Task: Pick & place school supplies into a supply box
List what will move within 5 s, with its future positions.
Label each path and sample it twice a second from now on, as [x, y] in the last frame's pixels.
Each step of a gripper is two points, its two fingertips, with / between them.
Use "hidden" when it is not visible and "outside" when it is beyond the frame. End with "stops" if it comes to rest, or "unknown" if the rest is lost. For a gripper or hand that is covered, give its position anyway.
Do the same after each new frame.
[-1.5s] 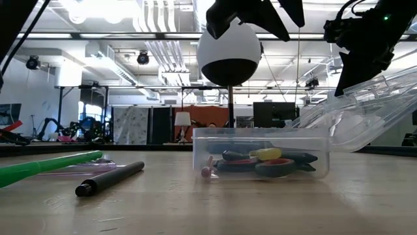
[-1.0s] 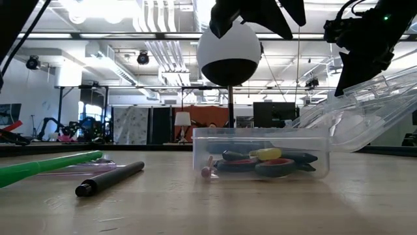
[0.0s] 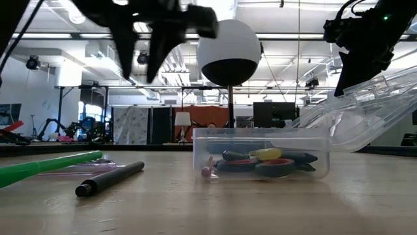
gray and clear pen: [86, 163] [86, 163] [86, 163] [86, 163] [86, 163] [106, 151] [207, 91] [232, 115] [234, 133] [235, 144] [236, 150]
green pen: [46, 166] [46, 166] [46, 166] [46, 166] [46, 166] [47, 166] [47, 166] [47, 166] [47, 166] [47, 166] [78, 151]
robot's left gripper: [128, 80]/[147, 83] [83, 134]/[104, 135] [119, 130]/[124, 130] [95, 144]/[115, 144] [77, 173]/[97, 173] [91, 170]/[94, 170] [211, 85]/[212, 85] [248, 132]/[251, 131] [222, 114]/[239, 110] [122, 90]/[146, 89] [15, 144]/[42, 151]
robot's right gripper: [338, 96]/[342, 96] [336, 95]/[340, 96] [334, 95]/[338, 95] [334, 94]/[338, 95] [333, 94]/[337, 95] [331, 93]/[335, 94] [330, 92]/[334, 94] [327, 91]/[332, 93] stops

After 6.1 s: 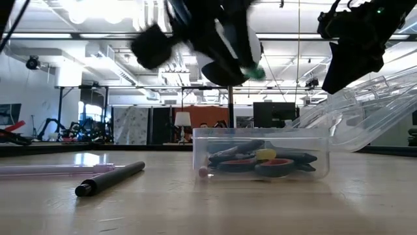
gray and clear pen: [236, 150] [234, 151] [233, 152] [233, 152] [233, 152] [233, 152] [233, 152] [232, 153] [226, 154] [222, 155] [222, 155]
green pen: [249, 72] [246, 119] [245, 148] [245, 148] [245, 148] [245, 148] [245, 148] [244, 148] [238, 152] stops
light purple pen: [56, 170] [56, 170] [56, 170] [56, 170] [57, 170] [131, 141] [205, 111] [244, 113] [210, 159] stops
robot's left gripper: [245, 79]/[248, 77] [236, 117]/[245, 112] [191, 93]/[221, 77] [97, 128]/[90, 130] [80, 177]/[70, 186] [64, 194]/[64, 195] [189, 78]/[191, 77] [242, 107]/[246, 103] [193, 72]/[211, 65] [91, 121]/[122, 116] [120, 157]/[149, 150]
robot's right gripper: [325, 90]/[330, 92] [324, 89]/[329, 92] [323, 89]/[329, 92] [323, 88]/[328, 91] [322, 87]/[327, 91] [322, 87]/[327, 91] [322, 87]/[327, 91] [320, 86]/[325, 90] [318, 85]/[324, 89] stops

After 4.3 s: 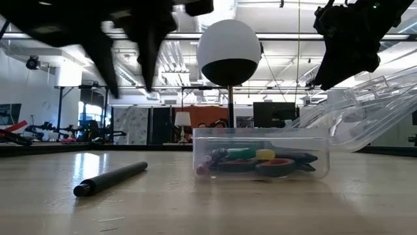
black pen: [112, 178] [112, 178] [114, 178] [107, 173] [155, 138] [239, 107] [233, 141] [231, 153] stops
robot's left gripper: [118, 98]/[144, 93] [80, 148]/[110, 144] [122, 183]/[145, 181] [106, 206]/[109, 206] [185, 98]/[187, 97] [240, 110]/[243, 108] [231, 127]/[238, 124] [236, 92]/[254, 81] [154, 91]/[171, 86] [159, 84]/[174, 75] [159, 105]/[170, 91]
robot's right gripper: [317, 84]/[323, 88] [317, 84]/[322, 88] [316, 83]/[322, 88] [316, 83]/[322, 88] [316, 83]/[322, 88] [314, 82]/[320, 87] [314, 82]/[320, 87] [314, 82]/[320, 87] [301, 68]/[308, 77] [287, 35]/[292, 51] [331, 64]/[336, 75]

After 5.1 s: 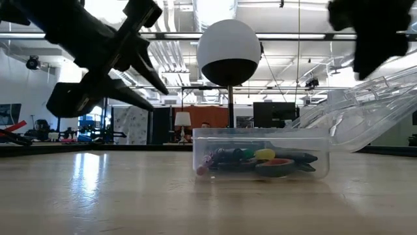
gray and clear pen: [220, 155] [220, 155] [232, 155] [254, 155] [267, 155] [279, 154] [285, 154] stops
green pen: [240, 154] [240, 154] [250, 154] [271, 155] [285, 155] [296, 154] [301, 154] stops
light purple pen: [208, 161] [208, 161] [219, 160] [240, 159] [252, 159] [263, 158] [269, 157] stops
black pen: [231, 155] [231, 155] [242, 155] [265, 155] [280, 154] [291, 154] [297, 154] stops
clear plastic supply box with hinged lid: [300, 136] [300, 136] [302, 128] [307, 123] [313, 140] [316, 145] stops
robot's left gripper: [156, 109]/[167, 96] [145, 129]/[157, 116] [166, 161]/[180, 150] [227, 155]/[241, 145] [223, 127]/[236, 115] [222, 173]/[237, 163] [190, 91]/[199, 81] outside outside [128, 38]/[122, 26] [128, 62]/[123, 51]
robot's right gripper: [353, 72]/[358, 79] [393, 131]/[401, 137] [355, 117]/[364, 129] [305, 89]/[313, 102] [289, 131]/[299, 144] [286, 125]/[295, 138] [302, 7]/[299, 26] outside [360, 6]/[348, 23] [333, 56]/[329, 67] [333, 46]/[328, 58]

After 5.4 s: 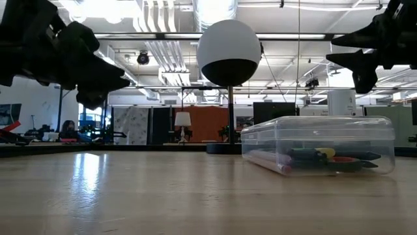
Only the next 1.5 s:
robot's left gripper: [129, 83]/[124, 74] [126, 108]/[121, 102] [122, 126]/[118, 122] [122, 128]/[117, 123]

